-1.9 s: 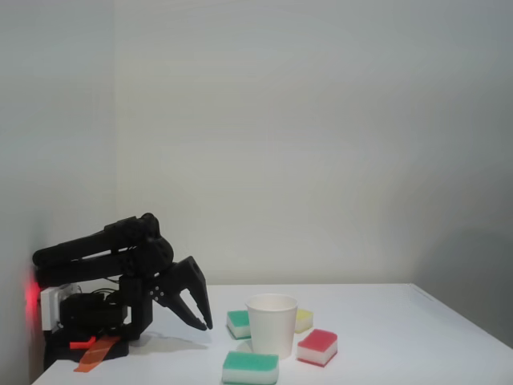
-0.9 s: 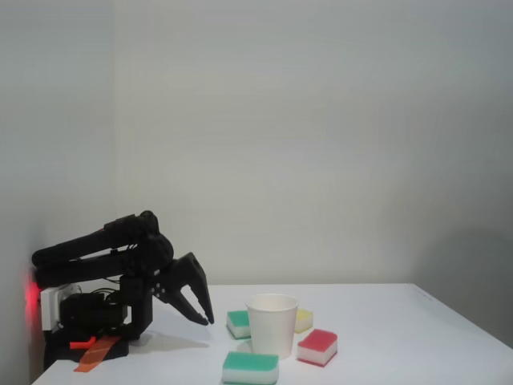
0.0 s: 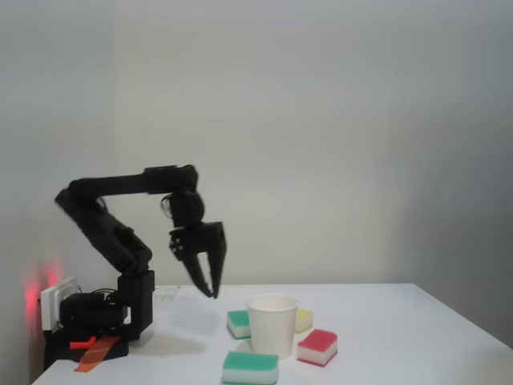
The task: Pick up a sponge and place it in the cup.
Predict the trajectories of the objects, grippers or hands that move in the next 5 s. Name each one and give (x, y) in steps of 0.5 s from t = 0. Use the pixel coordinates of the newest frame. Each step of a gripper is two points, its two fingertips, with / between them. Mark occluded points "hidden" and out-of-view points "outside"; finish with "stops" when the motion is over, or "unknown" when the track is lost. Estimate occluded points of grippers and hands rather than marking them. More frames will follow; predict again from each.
green and white sponge: (250, 368) (250, 368) (250, 368) (250, 368) (249, 367) (254, 367) (262, 368) (285, 369) (285, 366) (278, 288) (279, 275)
black robot gripper: (210, 296)/(216, 297) (238, 294)/(244, 296) (260, 329)/(265, 330) (221, 344)/(259, 346) (222, 367)/(278, 367) (221, 365)/(280, 362) (231, 366)/(288, 358) (262, 381)/(301, 371) (274, 371)/(289, 370) (268, 292)/(283, 291) (271, 280)/(284, 277)

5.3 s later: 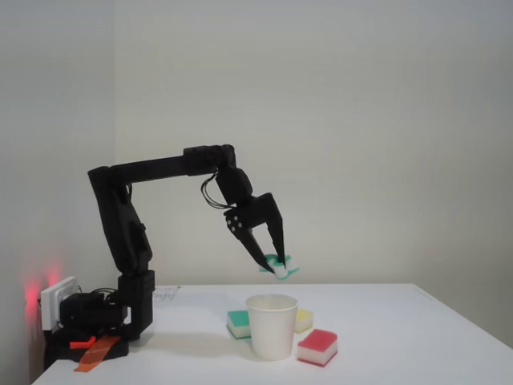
green and white sponge: (279, 266) (272, 280) (261, 293) (268, 303) (276, 310) stops
black robot gripper: (273, 273)/(285, 268) (248, 291)/(284, 280) (224, 298)/(279, 292) (230, 267)/(259, 264) (229, 262)/(234, 261) (204, 321)/(209, 322) (206, 326)/(212, 326) stops

